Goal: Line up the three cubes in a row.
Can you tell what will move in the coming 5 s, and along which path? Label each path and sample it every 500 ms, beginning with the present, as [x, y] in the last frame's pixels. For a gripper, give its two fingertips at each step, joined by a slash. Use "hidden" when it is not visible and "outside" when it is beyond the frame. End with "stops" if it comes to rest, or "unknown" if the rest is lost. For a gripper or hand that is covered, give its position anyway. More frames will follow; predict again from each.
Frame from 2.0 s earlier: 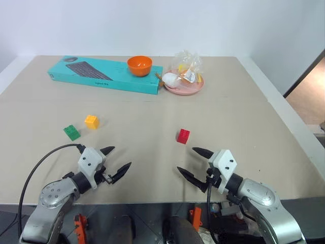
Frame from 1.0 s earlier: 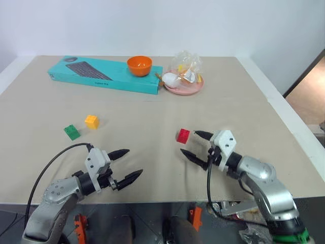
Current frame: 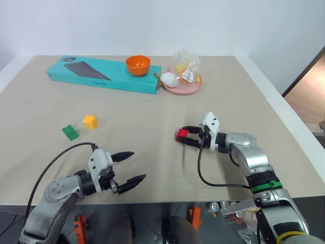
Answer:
red cube: [182, 135] [172, 146] [168, 148] stops
green cube: [70, 133] [70, 133] [70, 133] [70, 133] [70, 133] [70, 133] [70, 133] [71, 133] [73, 134] [85, 146] [133, 157]
left gripper: [135, 153]/[146, 174] [135, 153]/[147, 175] [134, 154]/[146, 176] [133, 156]/[145, 177] [128, 153]/[140, 174] [103, 141]/[117, 158] [78, 129]/[93, 141] [65, 123]/[80, 132] [69, 130]/[80, 137] [84, 145]/[90, 152] [131, 154]/[135, 164]
right gripper: [182, 128]/[176, 139] [172, 139]/[168, 151] [166, 140]/[163, 152] [165, 139]/[163, 154] [164, 138]/[163, 158] [164, 133]/[161, 155] [165, 128]/[160, 152] [166, 127]/[159, 152] [166, 130]/[160, 156] [167, 134]/[161, 160] [168, 132]/[162, 158]

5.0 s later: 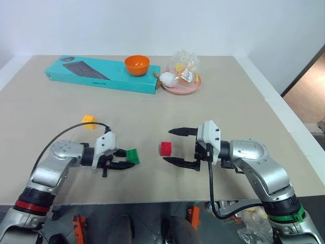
green cube: [133, 157] [139, 154] [141, 152] stops
yellow cube: [89, 122] [89, 122] [89, 122] [89, 122] [89, 122] [89, 122] [88, 122] [94, 124] [110, 150] [117, 154] [119, 155]
left gripper: [131, 154]/[135, 164] [138, 151]/[141, 162] [139, 149]/[142, 160] [129, 140]/[134, 152] [111, 124]/[120, 139] [81, 110]/[99, 116] [83, 119]/[96, 121] [88, 122]/[100, 125] [108, 145]/[114, 155] [116, 148]/[120, 159] [116, 135]/[123, 149]
right gripper: [168, 132]/[162, 158] [169, 132]/[163, 157] [170, 132]/[164, 157] [171, 132]/[165, 157] [172, 133]/[165, 158] [172, 131]/[165, 157] [172, 132]/[166, 157] [172, 133]/[166, 158] [173, 135]/[168, 160] [174, 136]/[168, 161] [176, 132]/[169, 156]

